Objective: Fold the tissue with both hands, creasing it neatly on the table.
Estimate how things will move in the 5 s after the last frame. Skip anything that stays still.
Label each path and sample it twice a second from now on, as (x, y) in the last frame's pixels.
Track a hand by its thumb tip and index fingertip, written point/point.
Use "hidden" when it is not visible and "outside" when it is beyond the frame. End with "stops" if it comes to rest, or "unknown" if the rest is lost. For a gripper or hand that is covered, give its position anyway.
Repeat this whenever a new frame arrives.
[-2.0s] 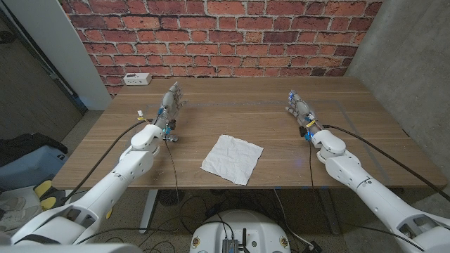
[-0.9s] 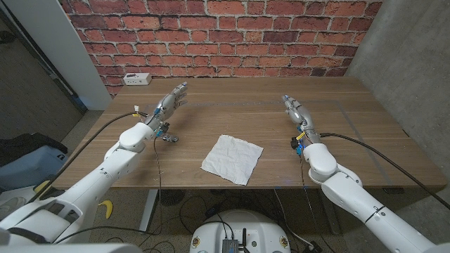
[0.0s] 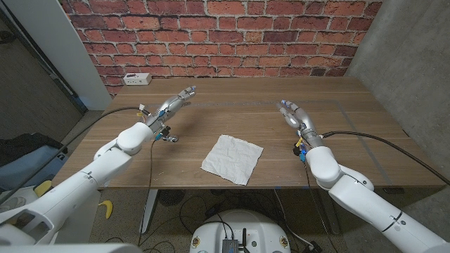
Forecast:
left robot hand: (194, 93)/(195, 87) (198, 98)/(198, 90) (202, 104)/(202, 94) (205, 108)/(205, 98) (207, 114)/(207, 103) (209, 120)/(209, 107) (211, 127)/(212, 115) (212, 135)/(213, 122) (212, 144)/(213, 130) (211, 150)/(212, 137) (209, 155)/(211, 144)
right robot hand: (278, 105)/(283, 101) (275, 109)/(280, 104) (273, 113)/(278, 107) (272, 117)/(278, 110) (271, 122)/(277, 115) (269, 128)/(276, 121) (267, 134)/(274, 126) (264, 139)/(272, 132) (261, 147)/(267, 139) (258, 154)/(264, 145) (255, 159)/(261, 150)

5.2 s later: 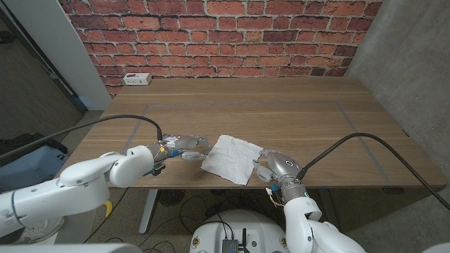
left robot hand: (208, 157)/(211, 148) (204, 162)/(209, 152) (200, 167)/(205, 156) (196, 168)/(205, 158) (196, 168)/(205, 159) (198, 169)/(206, 161) (200, 169)/(207, 163) (205, 165)/(207, 162) (211, 167)/(210, 159) (205, 168)/(210, 156) (206, 165)/(212, 156)
right robot hand: (254, 161)/(260, 153) (249, 169)/(255, 159) (244, 175)/(249, 162) (241, 178)/(244, 164) (238, 179)/(240, 166) (237, 178)/(239, 164) (236, 177)/(239, 163) (236, 176)/(239, 161) (237, 174)/(240, 160) stops

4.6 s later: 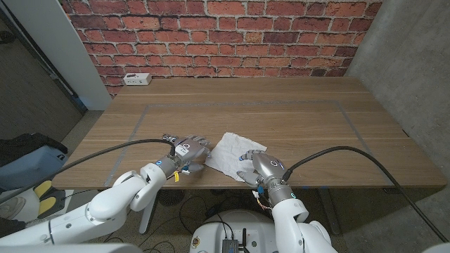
white tissue: (236, 157) (236, 157) (236, 156) (237, 154) (240, 151) (240, 150) (237, 150) (236, 151) (236, 150) (232, 148) (232, 145)
left robot hand: (204, 167)/(210, 155) (207, 165)/(212, 157) (209, 162)/(213, 157) (212, 159)/(214, 156) (216, 157)/(217, 153) (217, 155)/(219, 150) (214, 155)/(218, 147) (213, 155)/(215, 147) (211, 154)/(212, 146) (209, 147)/(208, 139) (207, 141)/(209, 135)
right robot hand: (237, 172)/(240, 159) (237, 171)/(240, 158) (237, 170)/(240, 156) (236, 170)/(240, 155) (237, 171)/(242, 154) (240, 169)/(245, 153) (247, 164)/(248, 154) (254, 158)/(252, 154) (257, 154)/(255, 150) (253, 145)/(253, 140) (251, 140)/(252, 136)

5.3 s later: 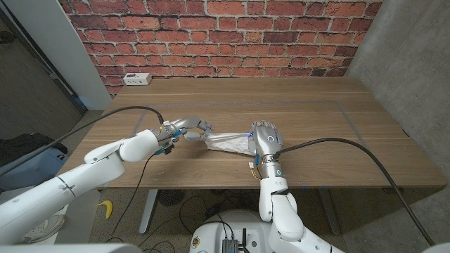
left robot hand: (206, 138)/(209, 132) (212, 132)/(213, 128) (218, 130)/(219, 126) (223, 131)/(225, 126) (225, 134)/(230, 122) (225, 130)/(233, 112) (229, 126)/(231, 122) (227, 131)/(232, 126) (227, 133)/(231, 131) (226, 135)/(231, 134) (227, 136)/(231, 136)
right robot hand: (250, 138)/(251, 134) (254, 138)/(255, 134) (257, 138)/(257, 134) (258, 138)/(259, 132) (254, 138)/(257, 125) (254, 137)/(256, 124) (252, 136)/(255, 125) (245, 142)/(251, 130) (247, 149)/(249, 136) (251, 153)/(252, 141) (255, 152)/(254, 144)

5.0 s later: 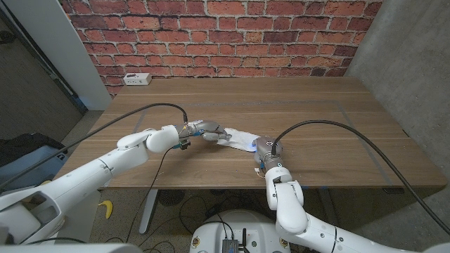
white tissue: (240, 140) (239, 141) (234, 138) (231, 138) (229, 138) (228, 138) (227, 138) (225, 138) (223, 135) stops
left robot hand: (227, 136)/(231, 136) (228, 136)/(232, 136) (228, 137)/(232, 136) (229, 140)/(233, 139) (231, 141)/(234, 141) (230, 141)/(233, 140) (227, 140)/(230, 139) (221, 130)/(223, 127) (220, 116)/(219, 112) (212, 103)/(212, 99) (208, 101)/(210, 97)
right robot hand: (255, 152)/(254, 144) (256, 149)/(255, 142) (251, 139)/(250, 134) (247, 133)/(246, 127) (242, 132)/(240, 126) (238, 134)/(236, 127) (236, 135)/(234, 129) (234, 136)/(232, 130) (231, 136)/(229, 129) (226, 137)/(222, 124) (220, 132)/(215, 116)

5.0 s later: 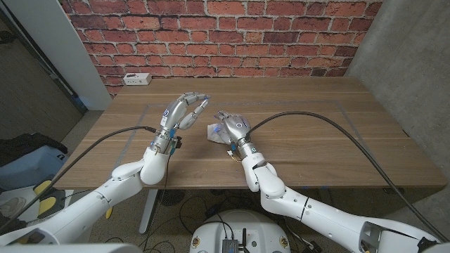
left robot hand: (208, 100)/(210, 97) (206, 101)/(208, 98) (206, 105)/(206, 103) (209, 117)/(211, 115) (210, 118)/(212, 117) (209, 114)/(210, 111) (210, 111)/(209, 108) (209, 109)/(209, 107) (207, 106)/(207, 104) stops
right robot hand: (219, 132)/(214, 116) (213, 122)/(214, 108) (210, 123)/(212, 108) (213, 124)/(214, 109) (218, 125)/(219, 110) (219, 122)/(220, 111) (220, 116)/(219, 108) (221, 120)/(218, 113) (217, 130)/(212, 123) (212, 134)/(206, 127) (210, 136)/(205, 129)

